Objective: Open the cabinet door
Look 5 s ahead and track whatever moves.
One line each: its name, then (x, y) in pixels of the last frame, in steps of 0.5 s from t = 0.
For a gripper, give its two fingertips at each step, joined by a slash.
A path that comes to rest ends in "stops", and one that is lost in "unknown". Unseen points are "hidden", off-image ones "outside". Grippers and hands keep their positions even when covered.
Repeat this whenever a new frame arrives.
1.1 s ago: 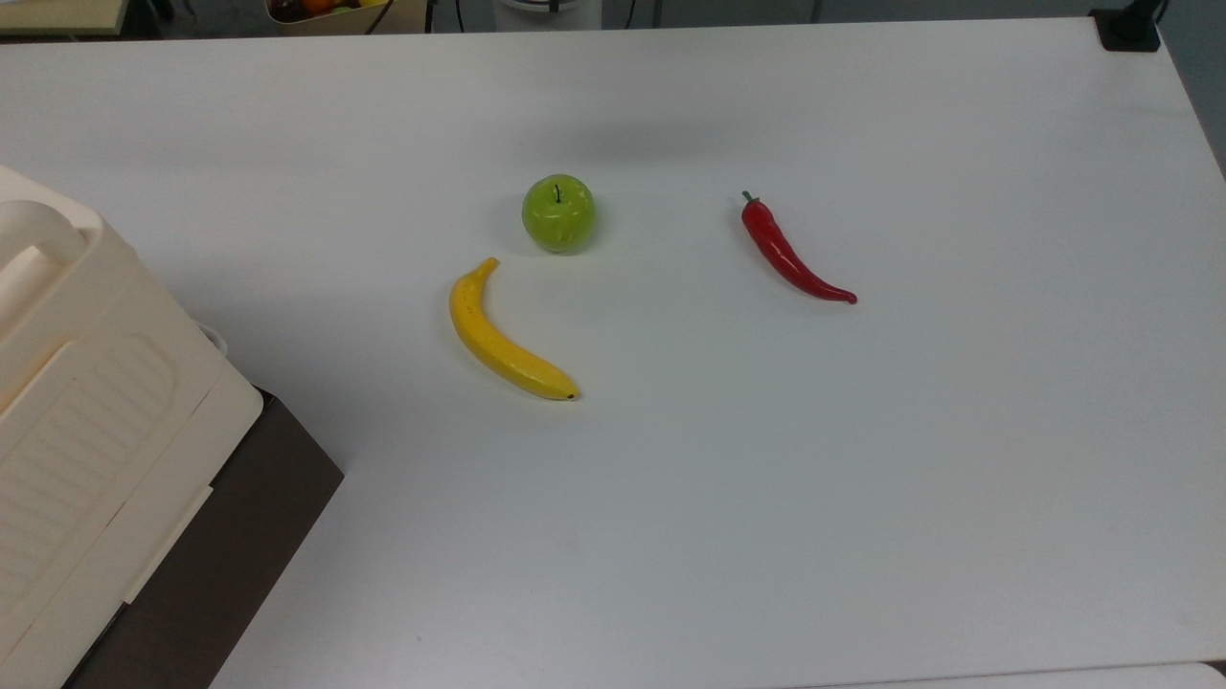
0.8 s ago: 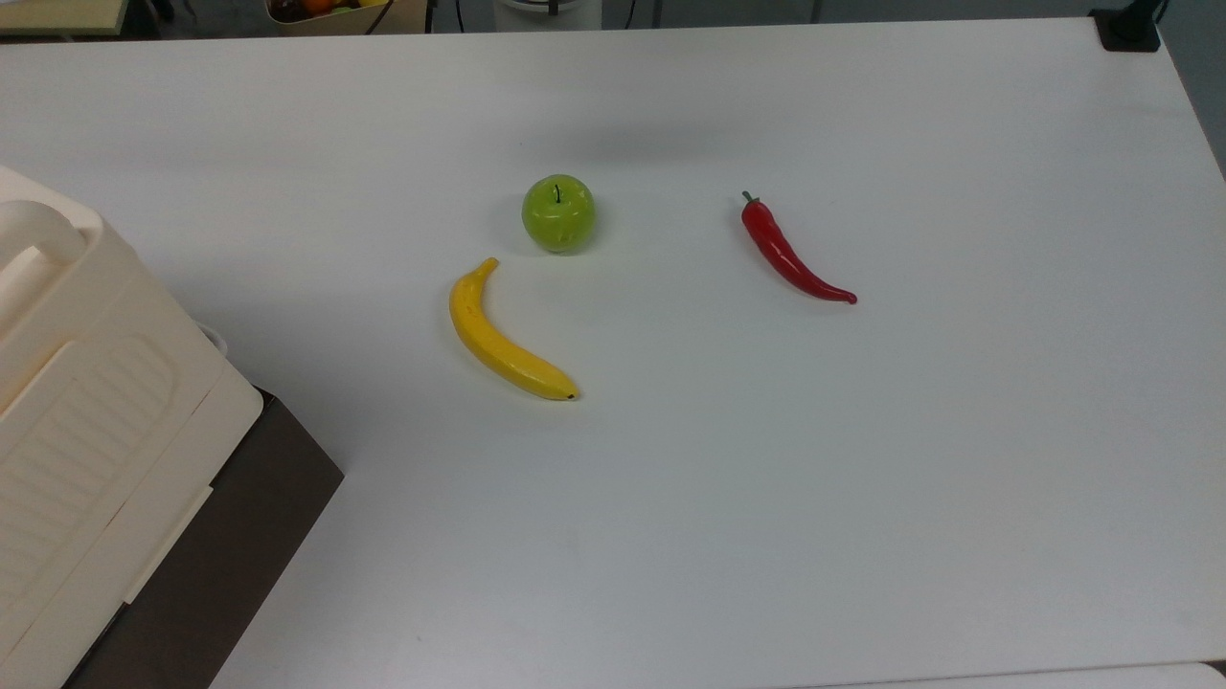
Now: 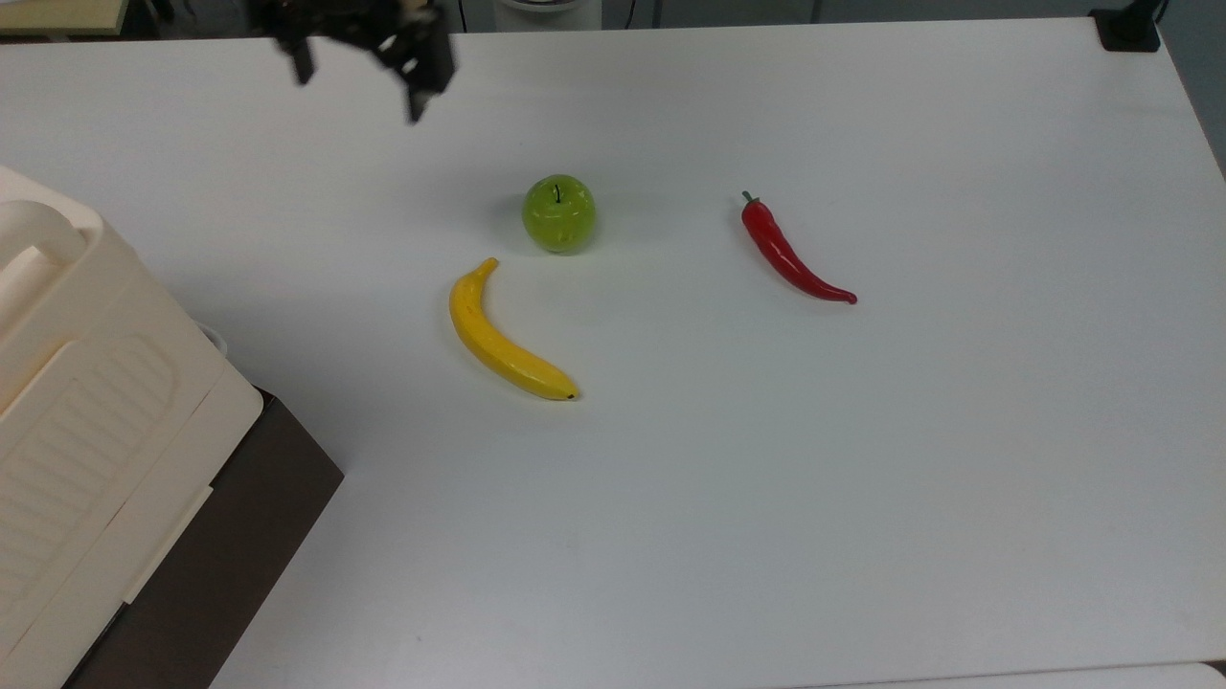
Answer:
cream cabinet door: hidden hidden hidden hidden hidden (77, 244) (81, 236) (89, 217) (94, 204) (97, 197) (99, 185)
gripper: (321, 79)/(422, 112) (181, 142)/(276, 194) (111, 193)/(214, 248) (111, 256)/(206, 303) (132, 277)/(179, 302) (149, 287)/(169, 297) (158, 279)/(174, 287) (177, 234)/(209, 252) (159, 129)/(260, 187) (96, 98)/(211, 154) (102, 192)/(214, 245)

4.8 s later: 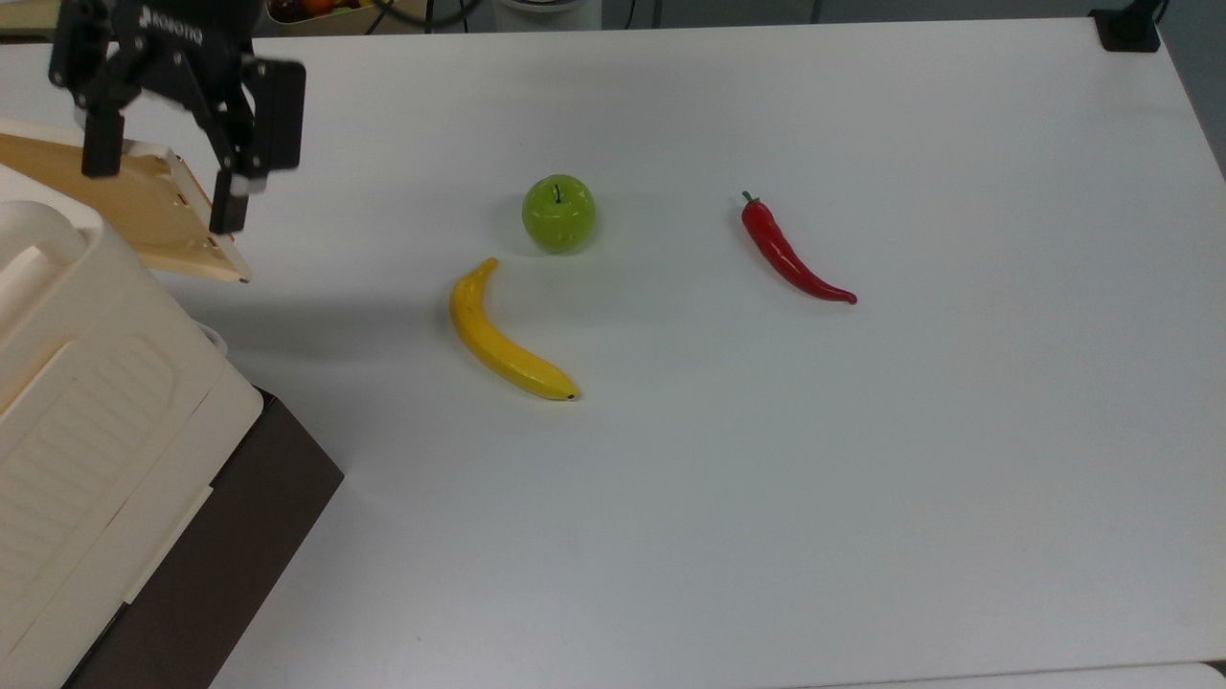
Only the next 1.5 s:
cream cabinet door: (98, 193) (101, 175) (98, 90) (56, 52)
gripper: (101, 176)/(215, 228) (98, 162)/(207, 219) (117, 37)/(236, 85) (257, 79)/(373, 107)

